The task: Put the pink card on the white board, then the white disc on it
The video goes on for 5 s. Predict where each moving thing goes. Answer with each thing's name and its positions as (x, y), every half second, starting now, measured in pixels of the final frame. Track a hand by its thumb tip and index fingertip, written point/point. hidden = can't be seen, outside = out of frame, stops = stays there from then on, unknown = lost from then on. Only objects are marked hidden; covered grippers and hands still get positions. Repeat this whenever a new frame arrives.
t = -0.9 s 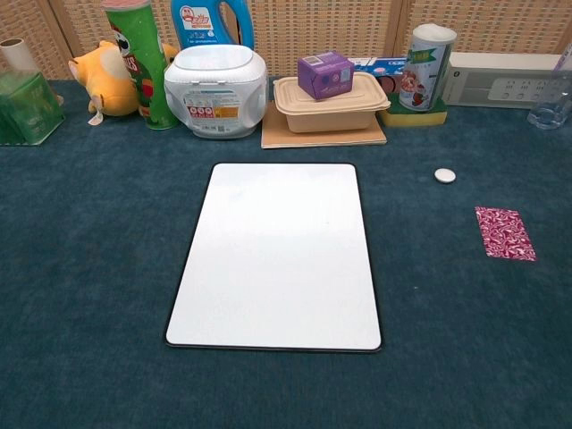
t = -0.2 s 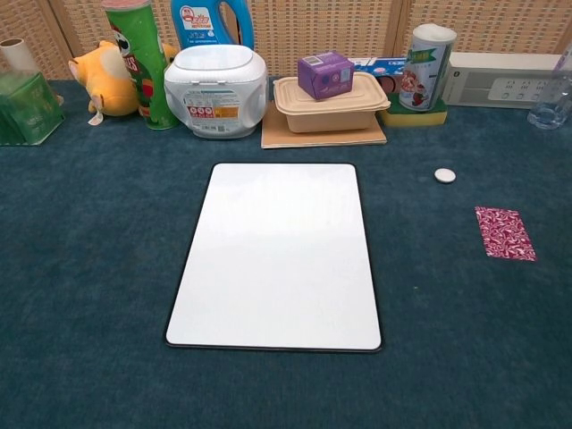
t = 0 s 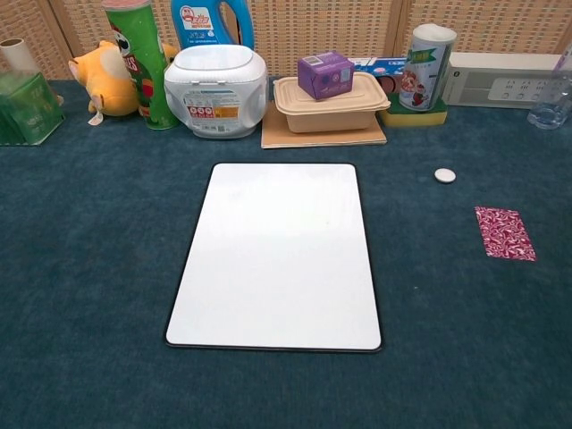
pink patterned card: (505, 233) (505, 233) (505, 233) (505, 233) (504, 233) (507, 231) (490, 216) (391, 201) (306, 215) (295, 229) (295, 230)
robot hand: outside (570, 240)/(539, 156) (550, 266)/(516, 187) (526, 269)/(497, 205) (516, 265)/(490, 210) (512, 256)/(489, 211) (490, 238)/(470, 198) (391, 223)/(375, 183) (309, 236)/(297, 197) (303, 250)/(285, 189) (368, 199)/(343, 139)

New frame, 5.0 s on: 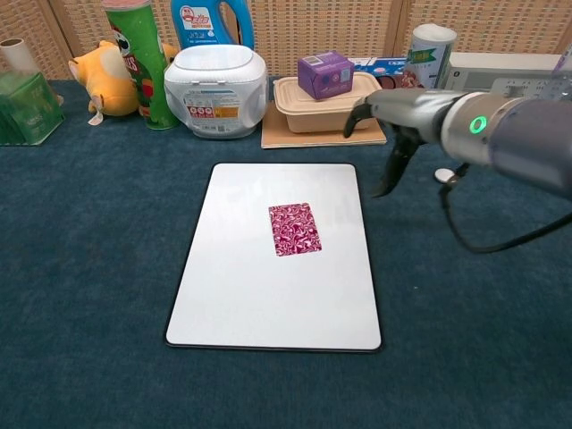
white disc: (445, 175) (445, 175) (445, 175) (445, 175) (445, 175) (442, 175) (416, 167) (348, 202) (303, 226) (297, 232) (297, 232)
robot hand: (373, 195)/(347, 136) (454, 179)/(437, 142) (460, 185)/(447, 156) (448, 184)/(439, 163) (451, 182)/(444, 167) (447, 184)/(443, 167) (422, 177)/(416, 160) (353, 212)/(348, 193) (307, 234)/(300, 210) (301, 233)/(282, 181) (359, 205)/(333, 130)

